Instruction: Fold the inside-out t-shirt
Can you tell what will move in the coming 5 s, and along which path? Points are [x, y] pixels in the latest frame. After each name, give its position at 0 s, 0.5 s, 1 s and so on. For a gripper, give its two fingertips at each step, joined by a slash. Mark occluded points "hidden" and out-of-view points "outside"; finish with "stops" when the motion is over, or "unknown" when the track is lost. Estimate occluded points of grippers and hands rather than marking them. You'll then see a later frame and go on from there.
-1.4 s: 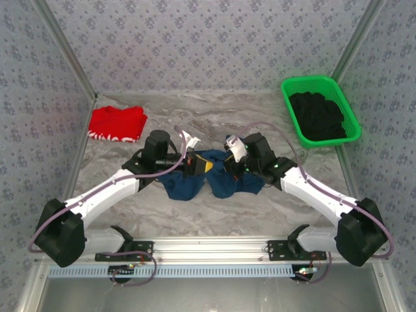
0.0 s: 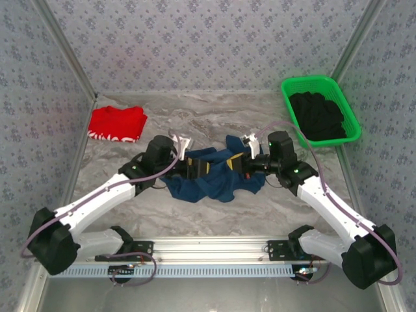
robot's left gripper: [198, 164]/[208, 166] [213, 162]/[214, 162] [209, 166]/[216, 167] [211, 163]/[211, 163] [210, 166]/[210, 166] [210, 170]/[210, 170] [211, 175]/[211, 175] [208, 182]/[212, 188] [209, 159]/[217, 165] [217, 160]/[217, 160] [215, 161]/[215, 161]
robot's right gripper: [228, 162]/[228, 161] [228, 164]/[228, 164] [229, 163]/[229, 163] [232, 165]/[232, 165] [234, 167]/[238, 165] [231, 156]/[242, 151] [225, 163]/[226, 162] [222, 140]/[222, 141] [221, 141]/[221, 142] [229, 141]/[229, 141] [238, 143]/[245, 142]

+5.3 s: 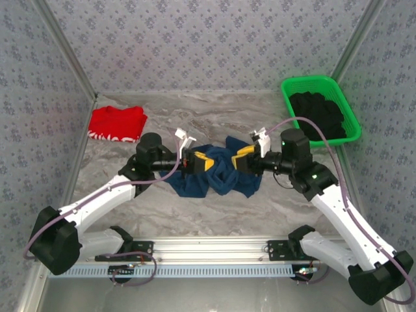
robot's left gripper: [213, 162]/[213, 162] [212, 162]/[212, 162] [209, 158]/[209, 158] [206, 152]/[206, 152] [206, 150]/[206, 150] [207, 150]/[207, 150] [199, 146]/[205, 148] [191, 158]/[203, 164] [209, 155]/[209, 155] [199, 160]/[199, 160] [200, 165]/[200, 165]
robot's right gripper: [232, 159]/[238, 154] [220, 164]/[222, 161] [222, 162]/[222, 162] [212, 167]/[212, 167] [216, 167]/[218, 164] [222, 162]/[224, 161] [215, 147]/[215, 147] [205, 138]/[205, 138] [206, 134]/[207, 134] [217, 150]/[224, 147] [205, 159]/[212, 156]

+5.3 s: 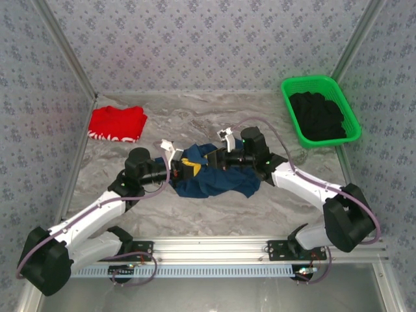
dark blue t-shirt: [213, 170] [215, 170] [215, 170] [214, 171] [213, 171] [212, 170] [213, 167] [217, 159] [221, 158] [219, 165] [217, 170]
robot's left gripper: [200, 166]/[200, 166] [200, 165]/[200, 165] [193, 162]/[199, 167] [195, 152]/[209, 161] [195, 154]/[197, 155] [192, 151]/[192, 151] [199, 156]/[199, 156] [202, 126]/[202, 126] [212, 139]/[212, 139] [190, 182]/[190, 182] [190, 183]/[190, 183]
robot's right gripper: [204, 158]/[206, 157] [227, 146]/[227, 146] [230, 151]/[230, 151] [221, 153]/[221, 153] [226, 155]/[226, 155] [237, 152]/[237, 151] [237, 146]/[238, 146] [251, 113]/[251, 113] [251, 123]/[251, 123] [221, 176]/[226, 173] [218, 171]/[229, 169]

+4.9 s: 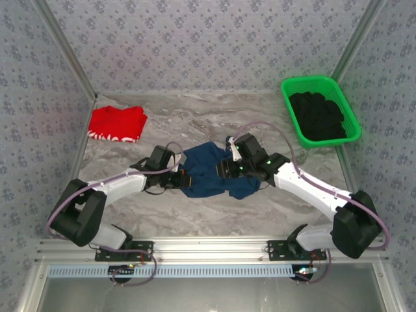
dark blue t-shirt: [217, 170] [218, 169] [218, 169] [218, 169] [218, 169] [220, 169] [225, 169] [232, 168] [238, 167] [245, 166] [245, 166]
robot's left gripper: [190, 183]/[190, 183] [191, 182]/[191, 182] [191, 181]/[191, 181] [191, 180]/[191, 180] [191, 179]/[191, 179] [205, 170]/[211, 172] [182, 172]/[193, 173] [192, 175]/[192, 175] [178, 153]/[178, 153] [201, 188]/[208, 192] [199, 194]/[207, 196]
robot's right gripper: [220, 169]/[230, 167] [214, 178]/[224, 175] [211, 177]/[220, 171] [215, 179]/[221, 173] [216, 176]/[218, 174] [255, 147]/[255, 147] [270, 141]/[270, 141] [274, 140]/[274, 140] [317, 125]/[318, 125] [310, 128]/[311, 128] [305, 128]/[306, 129]

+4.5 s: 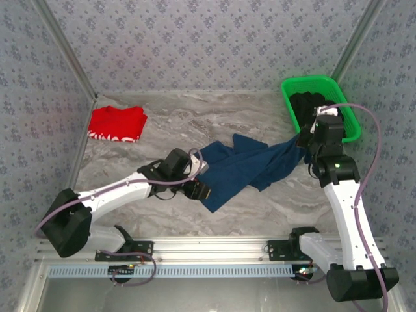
dark blue t-shirt: [245, 166] [245, 166] [244, 166] [244, 166] [244, 166] [241, 165] [234, 159] [225, 150] [215, 140] stops
robot's left gripper: [201, 188]/[208, 192] [199, 194]/[207, 196] [200, 196]/[207, 197] [204, 194]/[207, 194] [206, 191]/[208, 192] [201, 185]/[201, 185] [157, 126]/[157, 126] [77, 71]/[77, 71] [78, 76]/[78, 76] [109, 50]/[109, 50] [102, 56]/[102, 56]
robot's right gripper: [310, 128]/[311, 128] [305, 128]/[306, 129] [304, 129]/[304, 129] [303, 129]/[304, 129] [302, 129]/[303, 129] [301, 130]/[302, 130] [302, 110]/[303, 110] [360, 65]/[361, 65] [368, 61]/[369, 61] [310, 21]/[311, 21] [321, 33]/[322, 33]

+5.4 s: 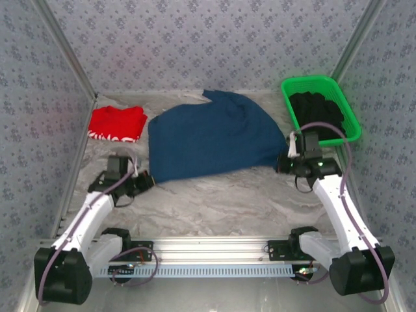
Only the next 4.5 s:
dark blue t-shirt: [214, 137] [212, 153] [212, 150] [212, 151] [213, 151] [212, 149] [213, 136] [215, 141] [211, 108] [196, 55]
robot's left gripper: [152, 182]/[152, 182] [157, 187]/[157, 187] [137, 180]/[137, 180] [137, 182]/[137, 182] [138, 182]/[138, 182] [137, 180]/[137, 180] [111, 126]/[111, 126] [78, 100]/[78, 100] [110, 69]/[110, 69] [83, 34]/[83, 34]
robot's right gripper: [280, 162]/[281, 162] [271, 177]/[275, 178] [258, 194]/[270, 195] [263, 200]/[276, 204] [267, 206]/[273, 208] [273, 198]/[273, 198] [307, 109]/[308, 109] [379, 95]/[380, 95] [325, 30]/[325, 30] [340, 4]/[340, 5]

